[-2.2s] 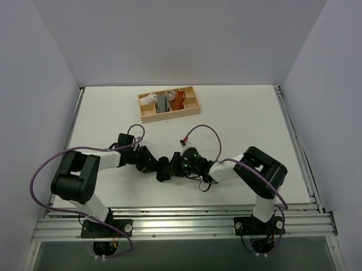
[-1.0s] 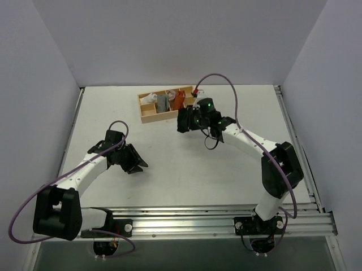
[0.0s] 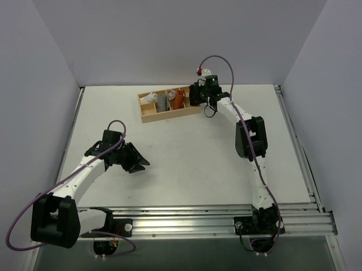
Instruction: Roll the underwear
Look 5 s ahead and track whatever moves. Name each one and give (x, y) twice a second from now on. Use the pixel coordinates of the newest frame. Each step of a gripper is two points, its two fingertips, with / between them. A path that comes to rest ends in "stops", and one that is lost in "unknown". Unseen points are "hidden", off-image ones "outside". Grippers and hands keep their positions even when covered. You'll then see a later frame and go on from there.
black rolled underwear: (194, 95) (192, 98) (191, 97) (194, 96) (199, 95) (202, 95) stops
wooden compartment tray: (169, 104) (169, 104) (169, 104) (172, 103) (177, 103) (181, 103) stops
white rolled garment: (149, 98) (149, 98) (149, 98) (152, 99) (158, 99) (161, 99) stops
gray rolled garment: (162, 103) (162, 103) (162, 103) (166, 103) (172, 102) (176, 102) stops
pale pink rolled garment: (171, 95) (171, 95) (171, 94) (174, 94) (180, 93) (183, 93) stops
orange rolled garment: (179, 100) (179, 100) (178, 100) (182, 99) (188, 98) (191, 98) stops
robot's right gripper: (194, 99)/(196, 98) (192, 101)/(194, 101) (190, 102)/(192, 101) (192, 101)/(196, 100) (199, 98)/(204, 98) (201, 97)/(206, 98) (203, 97)/(208, 98) (208, 94)/(212, 95) (210, 99)/(210, 99) (207, 101)/(207, 101) (207, 99)/(207, 99)

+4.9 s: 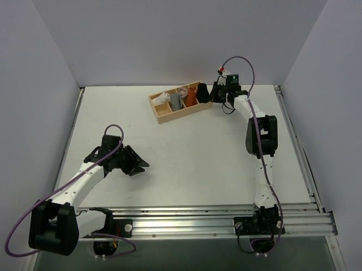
black rolled underwear: (203, 93) (203, 93) (203, 93) (203, 93) (203, 93) (202, 95) (196, 111) (192, 119) (191, 120) (192, 120) (192, 117)
wooden compartment tray: (180, 102) (180, 102) (180, 102) (180, 102) (180, 102) (179, 105) (172, 121) (166, 129) stops
white rolled garment: (161, 98) (161, 98) (161, 98) (161, 98) (161, 98) (160, 101) (151, 118) (146, 125) stops
gray rolled garment: (176, 102) (176, 102) (176, 102) hidden hidden hidden hidden hidden (163, 129) stops
pale pink rolled garment: (183, 92) (183, 92) (183, 92) hidden hidden hidden (176, 108) hidden (171, 119) stops
orange rolled garment: (191, 97) (191, 97) (191, 97) hidden (191, 97) (190, 99) (185, 112) hidden (179, 124) stops
robot's left gripper: (145, 170)/(149, 164) (142, 168)/(147, 163) (139, 132)/(144, 127) (132, 160)/(138, 155) (132, 161)/(138, 155) (132, 161)/(138, 156) (129, 148)/(134, 142) (133, 148)/(139, 143) (137, 152)/(142, 148) (138, 155)/(142, 151) (136, 154)/(141, 151)
robot's right gripper: (207, 99)/(207, 99) (207, 99)/(207, 99) (197, 99)/(199, 99) (169, 108)/(175, 107) (170, 109)/(175, 108) (169, 112)/(170, 112) (159, 133)/(159, 133) (161, 130)/(163, 130) (187, 127)/(187, 127) (194, 130)/(194, 130) (195, 132)/(195, 131)

